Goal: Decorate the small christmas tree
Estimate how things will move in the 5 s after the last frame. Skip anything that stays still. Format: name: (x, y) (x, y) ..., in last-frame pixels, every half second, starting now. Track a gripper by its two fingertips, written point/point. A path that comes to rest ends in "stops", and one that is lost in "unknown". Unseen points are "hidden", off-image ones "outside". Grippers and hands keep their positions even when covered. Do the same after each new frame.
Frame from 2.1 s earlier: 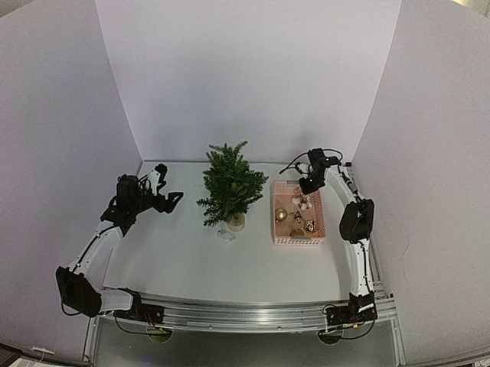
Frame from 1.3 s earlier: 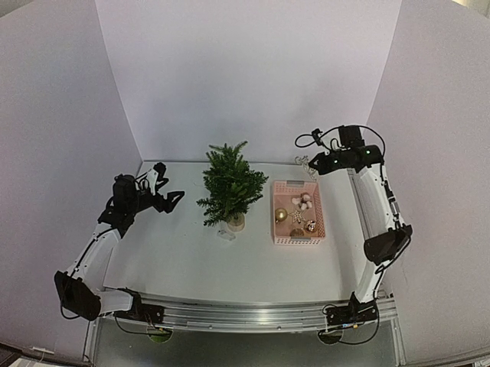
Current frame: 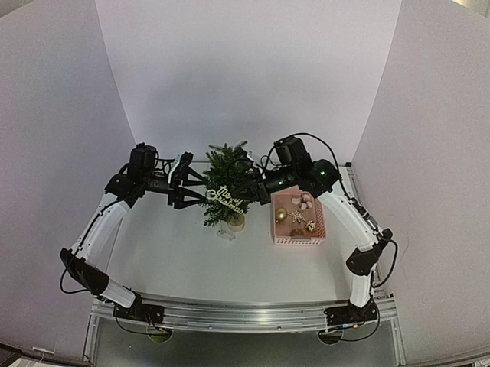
gold Merry Christmas sign: (225, 200) (224, 200) (223, 200) (228, 194) (235, 186) (226, 171) (227, 171) (227, 179) stops
left gripper: (207, 200)/(207, 182) (210, 197)/(210, 188) (210, 196)/(210, 194) (214, 194)/(214, 192) (220, 187)/(220, 186) (211, 174)/(211, 173) (213, 174)/(213, 173) (214, 183)/(214, 181) (215, 186)/(215, 184) stops
right gripper: (230, 192)/(231, 194) (229, 193)/(230, 195) (228, 192)/(229, 194) (234, 187)/(235, 196) (247, 178)/(247, 190) (245, 180)/(246, 190) (247, 177)/(247, 187) stops

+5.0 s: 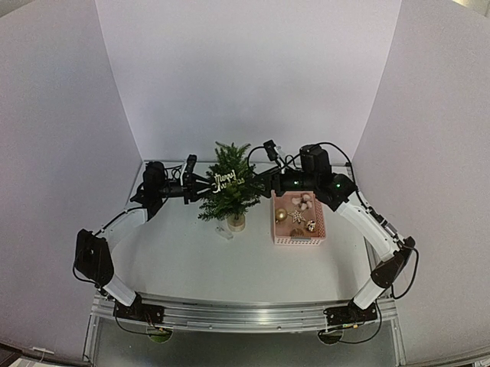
gold Merry Christmas sign: (228, 181) (229, 182) (225, 172) (221, 177) (216, 175) (212, 177) (215, 184) (227, 190) (237, 190) stops
clear plastic battery box: (224, 232) (224, 232) (224, 232) (224, 232) (224, 232) (224, 233) (232, 235) stops
left gripper: (214, 189)/(214, 183) (216, 187)/(216, 185) (211, 178)/(211, 176) (207, 181)/(207, 179) (201, 178)/(201, 177) (197, 180)/(197, 178) (201, 186)/(201, 184) (213, 190)/(213, 189) (222, 190)/(222, 189) (227, 189)/(227, 188) (227, 189)/(227, 187)
right gripper: (247, 180)/(247, 183) (245, 181)/(246, 185) (241, 192)/(242, 198) (242, 198)/(242, 203) (244, 199)/(245, 202) (254, 195)/(255, 198) (261, 188)/(262, 190) stops

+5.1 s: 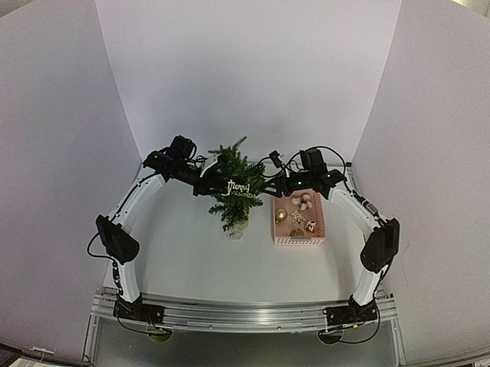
white cotton ornament: (302, 202) (302, 202) (302, 202) (302, 202) (302, 202) (302, 202) (302, 202) (303, 194) (305, 174) hidden hidden
left gripper: (227, 190)/(227, 187) (224, 192)/(225, 184) (218, 188)/(219, 176) (194, 171)/(187, 159) (181, 178)/(170, 169) (177, 179)/(165, 172) (178, 177)/(165, 169) stops
right gripper: (261, 187)/(262, 190) (261, 187)/(262, 190) (266, 180)/(266, 183) (290, 174)/(291, 177) (296, 188)/(299, 190) (299, 200)/(306, 200) (300, 203)/(307, 203) (302, 194)/(306, 196) (305, 173)/(309, 177) (292, 164)/(289, 173) (264, 165)/(263, 174)

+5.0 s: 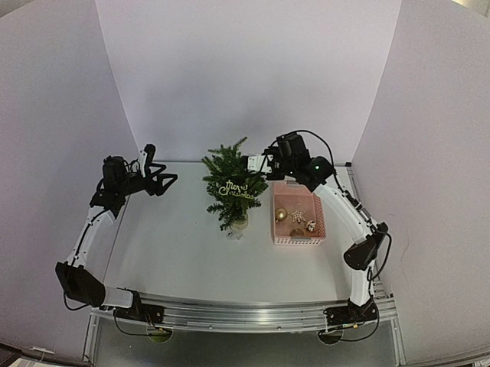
left gripper: (177, 177)/(166, 167) (177, 177)/(166, 167) (177, 177)/(166, 167) (177, 177)/(166, 167) (177, 177)/(166, 167) (177, 177)/(166, 167) (178, 179)/(166, 169) (177, 182)/(165, 174) (177, 184)/(164, 179) stops
right gripper: (264, 165)/(263, 174) (255, 168)/(255, 177) (255, 168)/(255, 176) (254, 165)/(254, 176) (255, 161)/(255, 175) (256, 157)/(255, 174) (284, 147)/(286, 155) (301, 174)/(304, 176) (292, 196)/(303, 198) (283, 202)/(299, 209) (278, 207)/(293, 218)

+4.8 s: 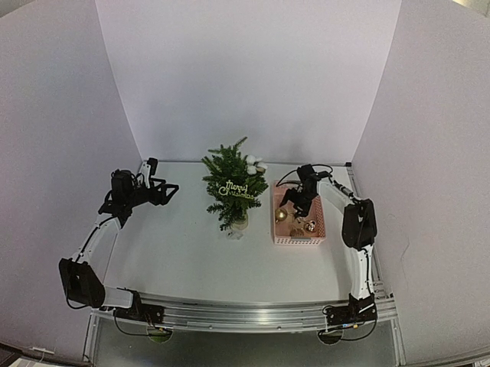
gold ball ornament: (281, 215) (281, 215) (282, 214) (284, 213) (291, 190) (291, 167) (268, 155) (240, 150) (231, 148) stops
left gripper: (178, 187)/(165, 181) (178, 186)/(165, 181) (178, 186)/(165, 180) (178, 186)/(165, 180) (178, 185)/(166, 178) (182, 184)/(171, 174) (195, 184)/(189, 166) (217, 181)/(214, 161) (222, 175)/(222, 158) (220, 170)/(221, 156) (222, 164)/(223, 157)
right gripper: (279, 206)/(295, 217) (277, 208)/(290, 219) (276, 209)/(288, 219) (278, 209)/(289, 219) (284, 186)/(294, 194) (283, 164)/(293, 171) (260, 154)/(268, 157) (234, 150)/(240, 152) (226, 148)/(232, 150) stops

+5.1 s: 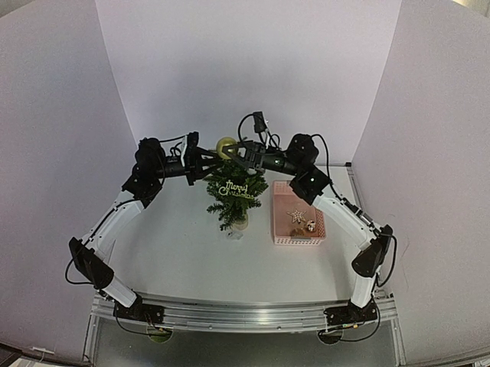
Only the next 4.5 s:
gold ball ornament: (227, 148) (228, 150) (222, 171) (198, 190) (186, 213) (192, 230) (198, 229) (203, 227) (208, 221) (211, 217)
left gripper: (222, 164)/(223, 157) (222, 162)/(222, 159) (218, 158)/(218, 157) (205, 169)/(205, 168) (197, 197)/(196, 196) (198, 216)/(197, 215) (204, 217)/(203, 215) (207, 214)/(206, 212) (211, 210)/(210, 208) (213, 208)/(212, 206)
right gripper: (222, 149)/(228, 151) (223, 151)/(229, 152) (224, 154)/(231, 156) (224, 158)/(231, 159) (219, 181)/(226, 179) (218, 189)/(225, 186) stops

